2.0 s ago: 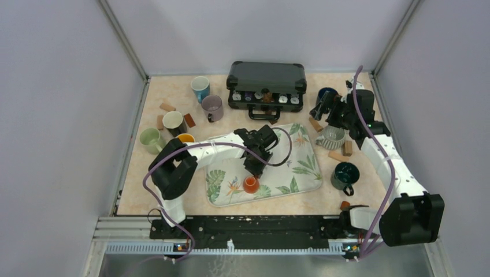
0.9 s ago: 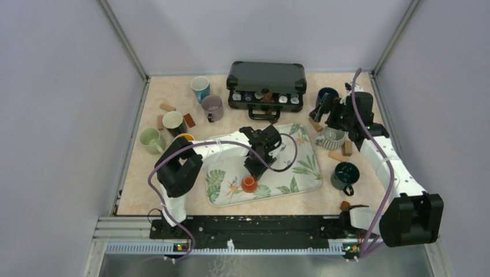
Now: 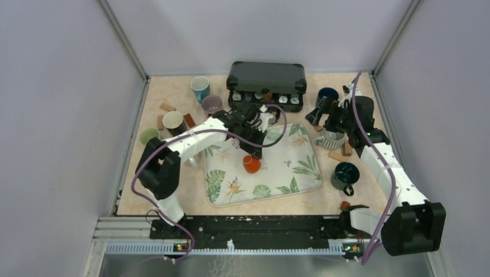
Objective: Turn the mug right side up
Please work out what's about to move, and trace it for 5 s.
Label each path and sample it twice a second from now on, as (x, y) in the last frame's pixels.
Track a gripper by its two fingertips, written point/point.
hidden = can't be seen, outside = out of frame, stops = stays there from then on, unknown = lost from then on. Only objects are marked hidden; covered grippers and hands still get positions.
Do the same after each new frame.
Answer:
small orange mug: (252, 164) (256, 154) (258, 149) (258, 150) (257, 150) (257, 151) (263, 153) (273, 157) (285, 158) (300, 170) (307, 186)
robot's left gripper: (260, 157)/(260, 158) (264, 144)/(265, 144) (265, 137)/(265, 137) (265, 138)/(265, 138) (264, 139)/(264, 139) (264, 139)/(264, 139) (263, 142)/(266, 141) (258, 143)/(264, 142) (253, 149)/(260, 148) stops
robot's right gripper: (306, 116)/(324, 121) (281, 127)/(294, 124) (271, 136)/(275, 133) (267, 139)/(269, 136) (263, 140)/(264, 139) (264, 139)/(264, 139) (268, 143)/(269, 143) (277, 149)/(278, 149) (286, 147)/(287, 147) (300, 159)/(301, 159) (307, 173)/(307, 173)

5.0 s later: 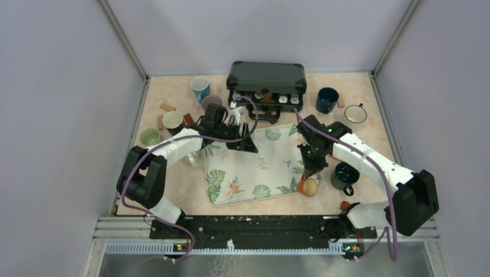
small orange mug: (308, 187) (309, 199) (310, 202) (310, 203) (309, 202) (307, 202) stops
robot's left gripper: (250, 150)/(258, 151) (250, 150)/(258, 151) (250, 150)/(258, 151) (250, 150)/(258, 151) (250, 150)/(258, 151) (251, 151)/(258, 151) (251, 151)/(258, 151) (250, 148)/(259, 150) (247, 135)/(259, 140) (236, 119)/(251, 125) (231, 115)/(248, 120)
robot's right gripper: (307, 175)/(307, 175) (308, 187)/(309, 186) (308, 190)/(308, 190) (307, 191)/(308, 191) (305, 191)/(306, 191) (301, 190)/(303, 190) (297, 190)/(301, 189) (290, 181)/(299, 178) (272, 136)/(294, 134) (271, 115)/(294, 113) (273, 110)/(296, 107)

